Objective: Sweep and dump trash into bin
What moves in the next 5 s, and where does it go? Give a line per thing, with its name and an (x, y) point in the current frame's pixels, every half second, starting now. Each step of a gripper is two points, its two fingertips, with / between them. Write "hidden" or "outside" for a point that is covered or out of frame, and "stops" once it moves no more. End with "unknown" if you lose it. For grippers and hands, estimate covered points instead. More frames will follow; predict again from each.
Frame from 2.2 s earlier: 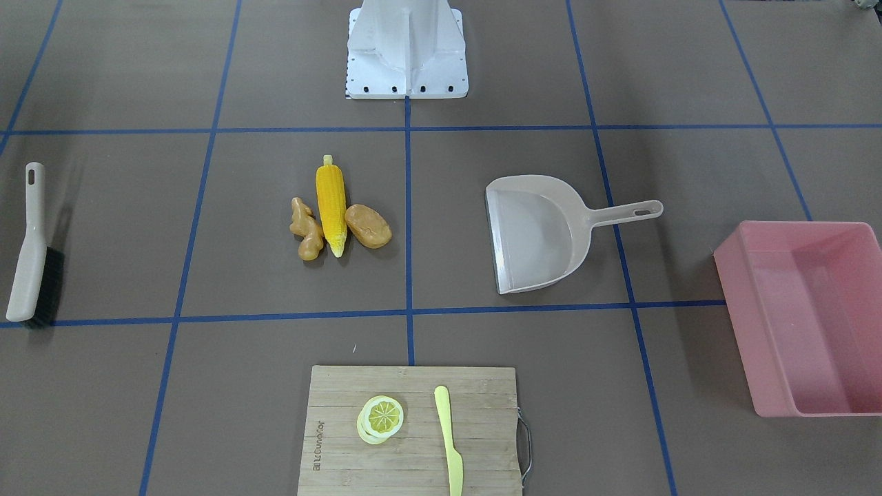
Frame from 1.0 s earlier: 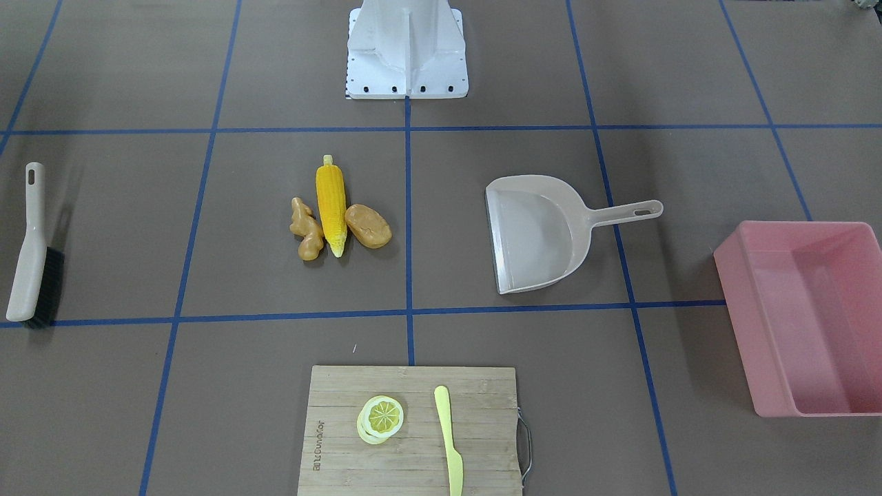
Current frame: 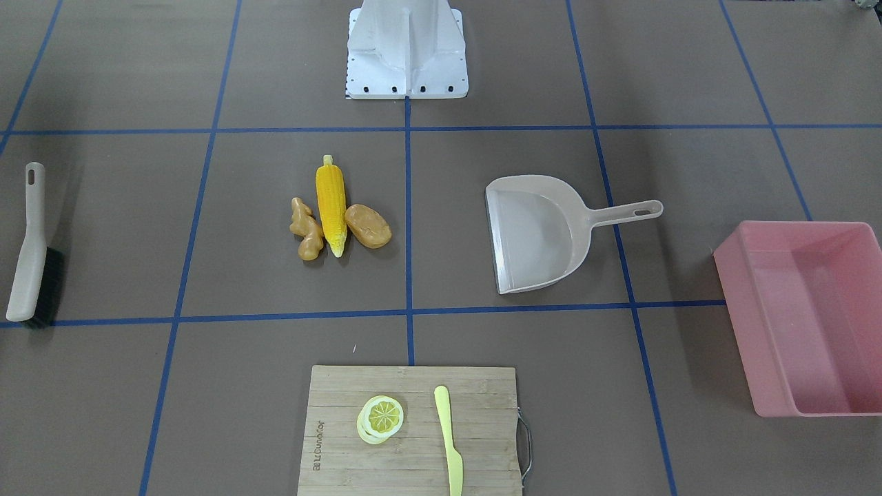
white hand brush with black bristles: (33, 258) (33, 258) (33, 258) (34, 259) (34, 260) (27, 261) (14, 262) (4, 260) (5, 244) (5, 227) (13, 212)
robot's left gripper: outside outside outside outside/(870, 166) (849, 187)/(786, 160) (758, 196)/(710, 156) (694, 216)/(666, 171) (670, 218)/(650, 174) (648, 230)/(631, 186) (627, 237)/(613, 194) (623, 236)/(611, 195)
robot's right gripper: outside (34, 194)/outside (67, 204)/(16, 212) (73, 207)/(24, 213) (61, 216)/(45, 218) (61, 219)/(46, 221) (42, 224)/(26, 227) (32, 215)/(17, 217) (9, 202)/outside (22, 184)/(9, 187) (53, 167)/(41, 170)

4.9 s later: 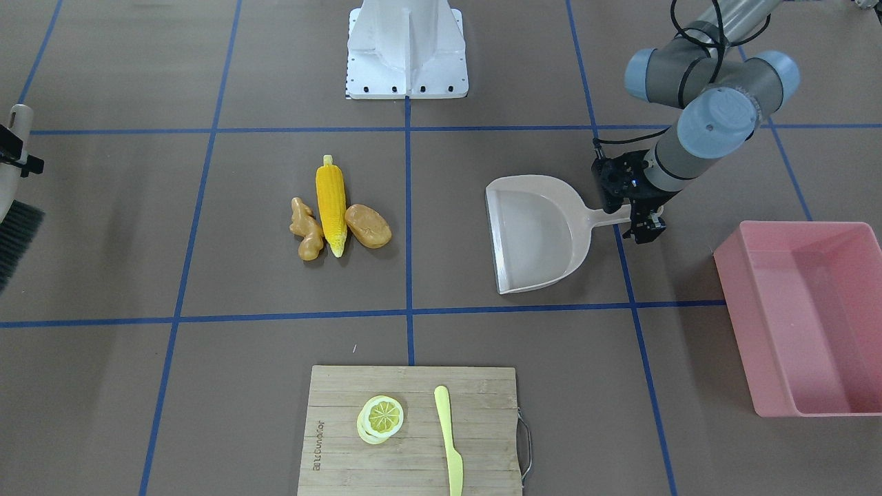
white hand brush with black bristles: (6, 214) (48, 205) (91, 197) (139, 184) (187, 169) (218, 162) (237, 158) (253, 161) (266, 168) (269, 184) (291, 189)
white dustpan: (547, 231) (543, 228) (540, 225) (502, 221) (457, 217) (435, 214) (426, 213) stops
robot's left gripper: (624, 237)/(611, 194) (613, 219)/(612, 215) (611, 209)/(611, 209) (566, 212)/(566, 212) (514, 205)/(514, 205) (501, 205)/(501, 205) (491, 205)/(491, 205) stops
robot's right gripper: (49, 170)/(37, 173) (64, 161)/(54, 163) (120, 151)/(109, 153) (195, 131)/(183, 134) (227, 119)/(216, 123) (234, 118)/(224, 122) (255, 113)/(245, 117) (272, 114)/(263, 118) (280, 124)/(270, 128) (282, 142)/(272, 145) (300, 149)/(290, 152)

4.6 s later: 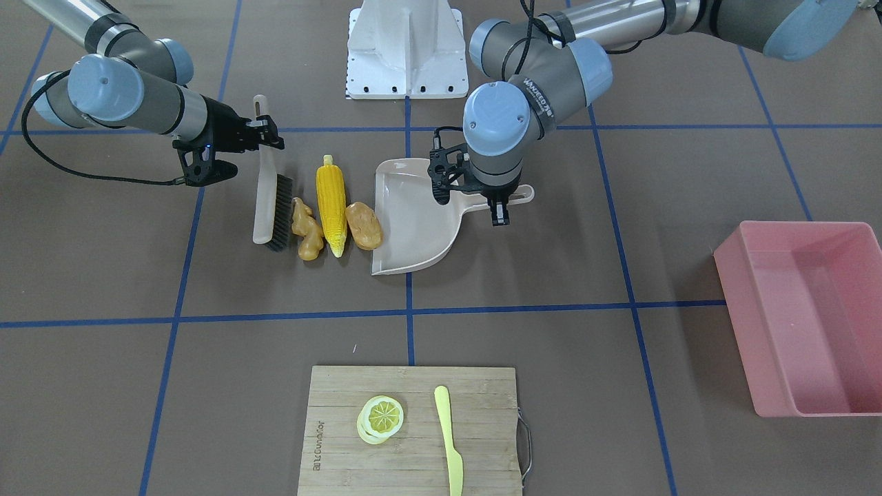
white hand brush with black bristles: (270, 189) (300, 189) (330, 188) (363, 185) (368, 184) (341, 186) (306, 188) (266, 189) (299, 179) (329, 174) (350, 174)
yellow corn cob: (331, 205) (349, 199) (367, 194) (383, 189) (387, 191) (377, 201) (368, 208) (360, 213) (368, 218) (381, 222) (397, 224)
tan ginger root: (306, 230) (330, 230) (347, 231) (351, 234) (353, 236) (354, 238) (352, 239) (348, 240) (355, 243) (362, 248) (368, 255)
brown potato: (364, 226) (386, 224) (408, 222) (431, 219) (444, 218) (444, 218) (443, 217) (441, 216) (444, 216) stops
robot's right gripper: (286, 145)/(276, 148) (310, 149)/(300, 152) (345, 142)/(335, 145) (381, 140)/(370, 143) (398, 137)/(387, 141) (371, 136)/(360, 139) (321, 148)/(310, 151) (280, 147)/(270, 150) (309, 132)/(300, 136) (355, 135)/(346, 139) (380, 134)/(370, 138)

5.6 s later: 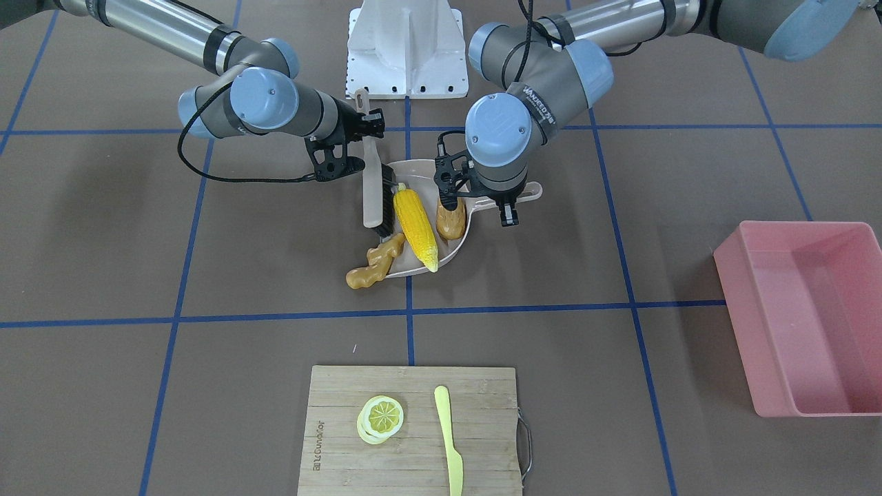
white hand brush with black bristles: (375, 175) (351, 195) (326, 215) (302, 236) (304, 237) (318, 251) (341, 248) (371, 229) (374, 220) (363, 218) (351, 215)
white dustpan: (434, 215) (434, 215) (434, 216) (434, 216) (434, 218) (435, 218) (436, 218) (436, 218) (432, 223) (426, 232) (420, 242)
tan ginger root: (376, 262) (376, 263) (376, 264) (376, 265) (376, 267) (378, 267) (386, 256) (399, 234) (403, 228) (401, 232) (400, 235)
brown potato: (451, 218) (451, 218) (452, 218) (452, 218) (453, 219) (453, 219) (453, 219) (453, 218) (450, 223) (445, 232) (440, 242)
robot's left gripper: (502, 203)/(502, 203) (502, 203)/(502, 203) (502, 202)/(502, 202) (504, 203)/(504, 203) (504, 204)/(504, 204) (505, 205)/(505, 205) (506, 204)/(506, 204) (506, 204)/(506, 204) (497, 209)/(497, 209) (491, 219)/(491, 219) (491, 227)/(491, 227)
robot's right gripper: (385, 134)/(374, 137) (375, 133)/(364, 136) (363, 150)/(352, 152) (324, 188)/(313, 191) (314, 191)/(303, 196) (324, 206)/(313, 211) (350, 204)/(339, 209) (380, 183)/(369, 187) (390, 169)/(379, 173) (384, 161)/(372, 164) (365, 170)/(352, 173)

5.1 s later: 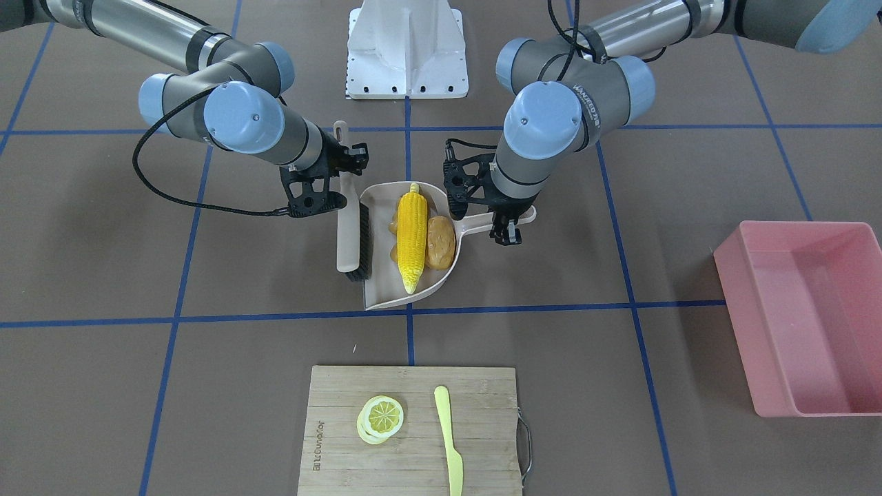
white hand brush with black bristles: (350, 215) (292, 235) (208, 250) (78, 257) (48, 236) (57, 205) (66, 174) (67, 181) (67, 189) (70, 196) (74, 198)
white dustpan: (419, 242) (418, 243) (447, 251) (527, 270) (633, 258) (749, 234) (864, 210) (872, 202) (879, 194) (881, 202) (876, 215)
yellow corn cob: (412, 238) (414, 239) (447, 245) (536, 258) (646, 244) (763, 218) (881, 193) hidden hidden hidden hidden
tan ginger root: (400, 236) (400, 235) (425, 240) (497, 257) (605, 249) (727, 231) (849, 214) (863, 204) (876, 193) (881, 204) (881, 219)
brown potato: (440, 242) (442, 243) (474, 247) (559, 254) hidden hidden hidden hidden hidden hidden hidden
robot's left gripper: (491, 228)/(491, 228) (491, 234)/(491, 234) (495, 225)/(495, 225) (574, 225)/(574, 225) (736, 216)/(736, 216) (849, 185)/(849, 185) outside outside outside outside outside
robot's right gripper: (363, 171)/(351, 174) (339, 180)/(326, 182) (238, 215)/(224, 216) (107, 218)/(93, 220) (69, 192)/(55, 193) (94, 148)/(81, 148) (89, 132)/(76, 132) (84, 137)/(70, 137) (91, 147)/(77, 147) (95, 152)/(81, 153) (99, 158)/(85, 158)

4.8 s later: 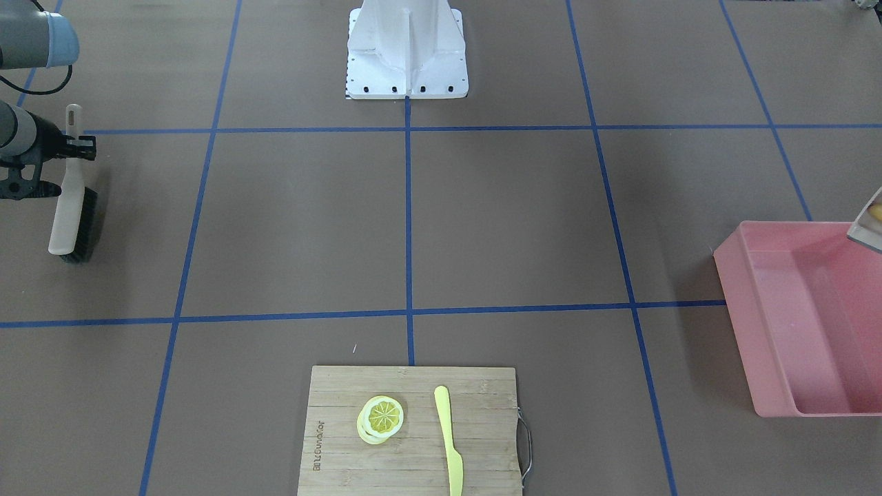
white dustpan: (881, 214) (869, 216) (858, 216) (867, 196) (876, 176) (848, 177) (754, 219) (634, 229) (548, 229) (542, 235) (537, 241)
robot's left gripper: outside outside outside outside outside outside (863, 184)/(863, 184) (691, 207)/(691, 207) (614, 210)/(614, 210) (606, 215)/(606, 215) (603, 226)/(603, 226)
robot's right gripper: (97, 155)/(83, 156) (102, 160)/(85, 160) (110, 162)/(62, 163) (57, 179)/(3, 177) outside outside outside outside outside outside outside

